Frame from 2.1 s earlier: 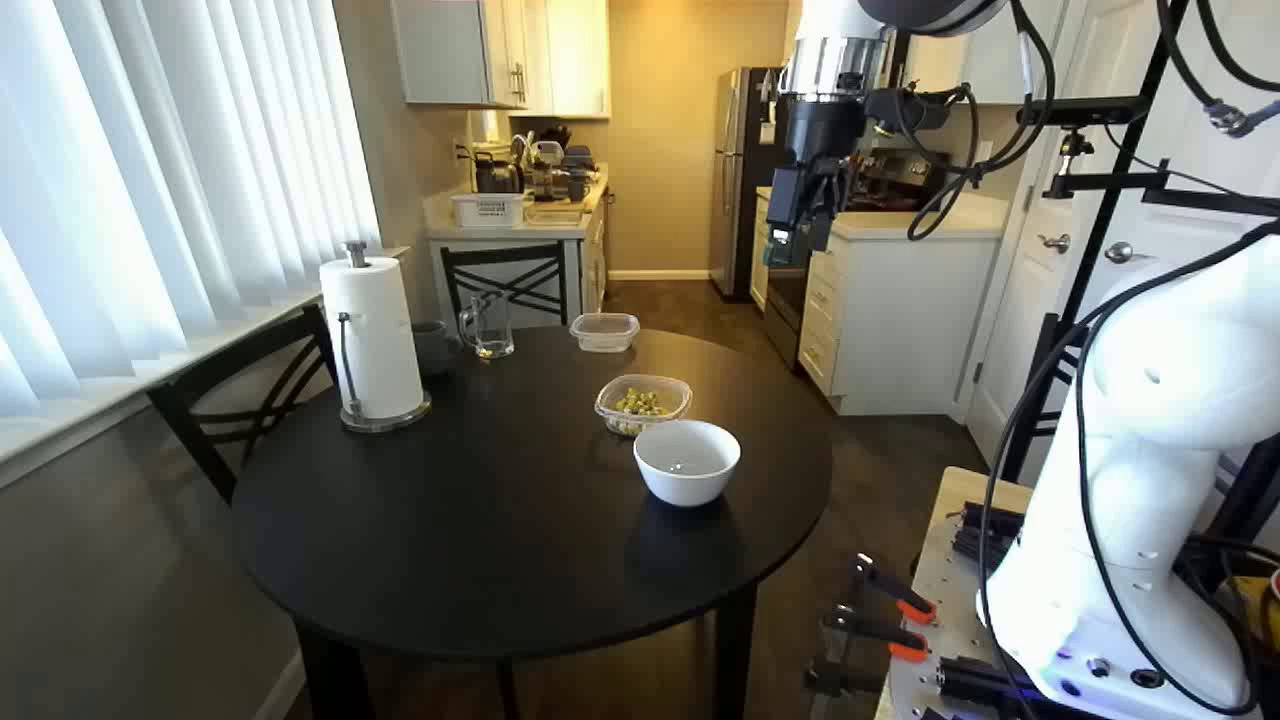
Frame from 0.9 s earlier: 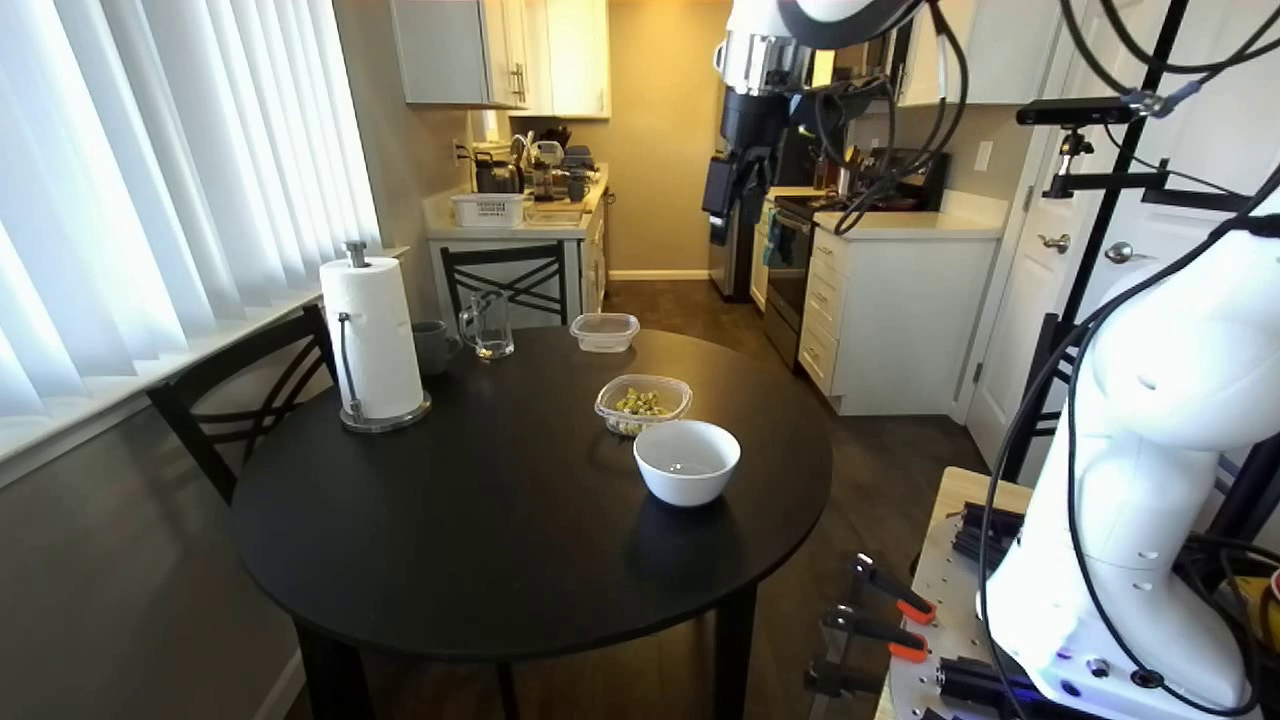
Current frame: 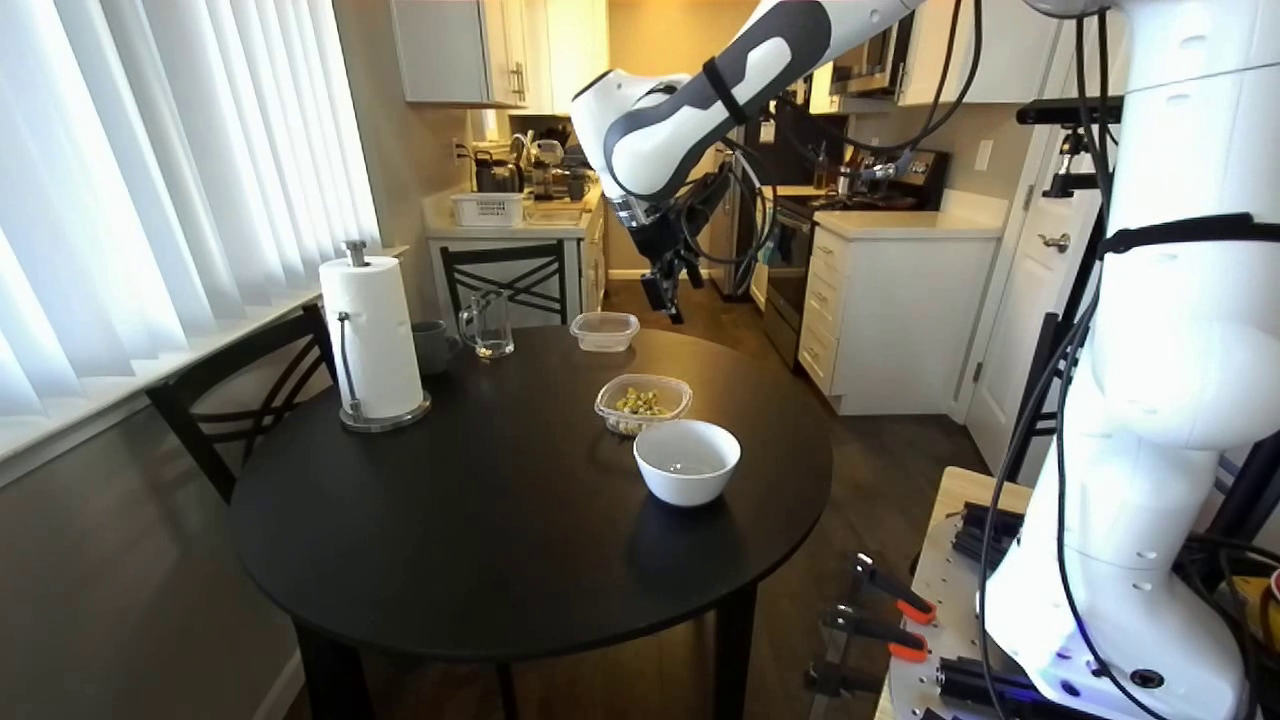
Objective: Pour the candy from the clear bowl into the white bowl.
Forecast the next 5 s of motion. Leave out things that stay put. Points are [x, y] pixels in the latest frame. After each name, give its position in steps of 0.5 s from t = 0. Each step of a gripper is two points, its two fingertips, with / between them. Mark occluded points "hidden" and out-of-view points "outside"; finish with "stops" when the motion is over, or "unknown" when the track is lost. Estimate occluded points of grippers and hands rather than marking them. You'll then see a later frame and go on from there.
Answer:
clear plastic bowl: [642, 404] [642, 404] [642, 404] [642, 404] [642, 404] [642, 404] [640, 406] [638, 408] [649, 394] [660, 379] [675, 368]
yellow candy pieces: [640, 404] [640, 404] [640, 404] [640, 404] [640, 404] [640, 404] [637, 406] [634, 408] [645, 397] [656, 385] [671, 376]
gripper: [700, 288]/[680, 321] [696, 289]/[678, 322] [676, 356]/[671, 384] [665, 389]/[668, 411] [648, 400]/[647, 420] [626, 408]/[622, 428] [619, 418]/[607, 438] [611, 426]/[601, 437] [604, 426]/[600, 429] [612, 405]/[611, 407] [644, 389]/[642, 390]

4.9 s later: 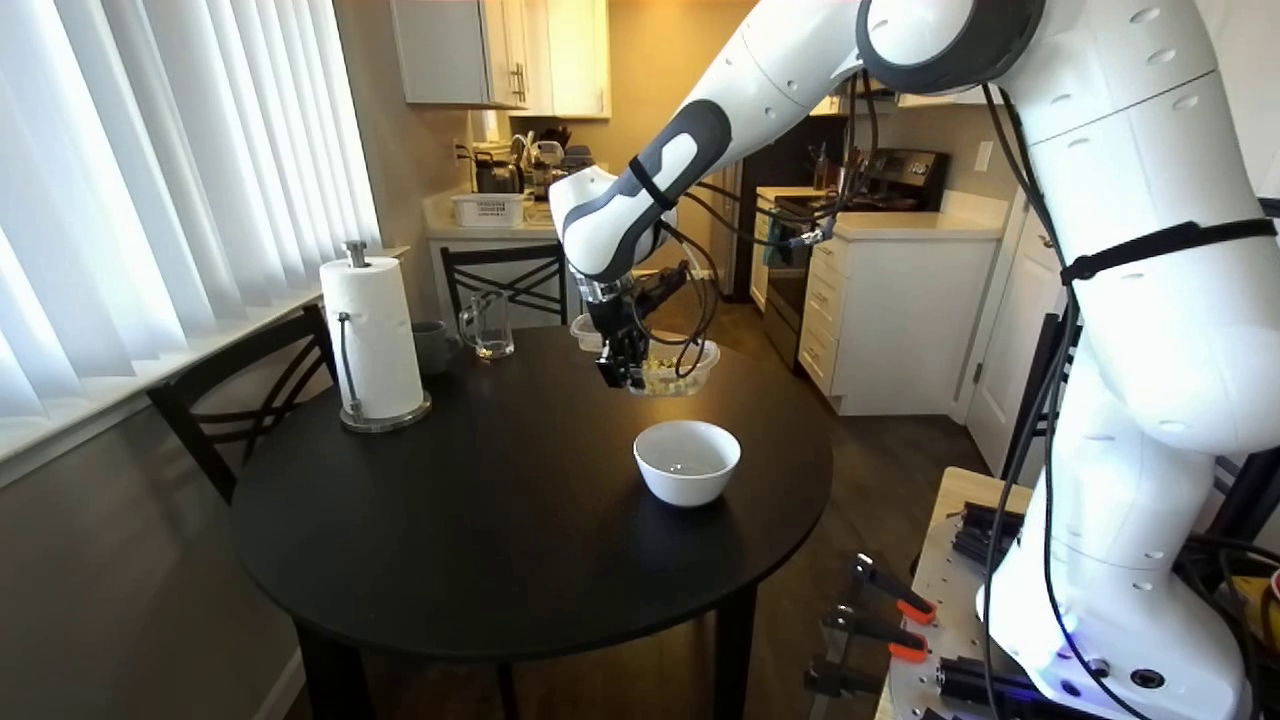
clear plastic bowl: [670, 366] [705, 383] [726, 393] [752, 405] [751, 408] [694, 417] [646, 443] [669, 452] [686, 456] [703, 441] [713, 426]
yellow candy pieces: [666, 374] [701, 391] [720, 401] [748, 412] [745, 417] [681, 427] [636, 449] [661, 468] [681, 479] [700, 472] [712, 461]
gripper: [639, 388]/[637, 390] [675, 407]/[673, 409] [694, 420]/[693, 421] [732, 441]/[731, 442] [738, 445]/[738, 447] [690, 449]/[691, 451] [646, 464]/[647, 466] [678, 456]/[679, 456] [691, 453]/[692, 452] [712, 437]/[713, 436] [716, 407]/[717, 405]

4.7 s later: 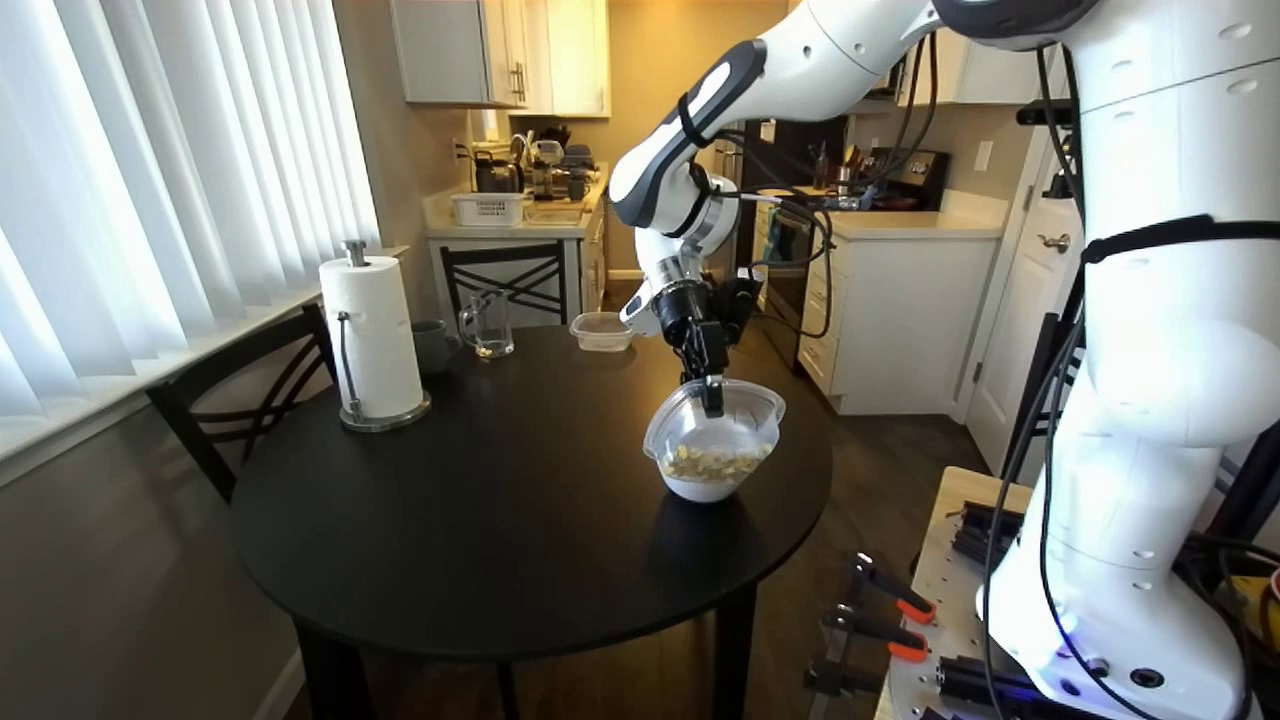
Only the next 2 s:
gripper: [718, 416]/[719, 415] [712, 401]/[713, 398] [711, 379]/[711, 376] [708, 371]/[708, 369] [697, 371]/[697, 368]

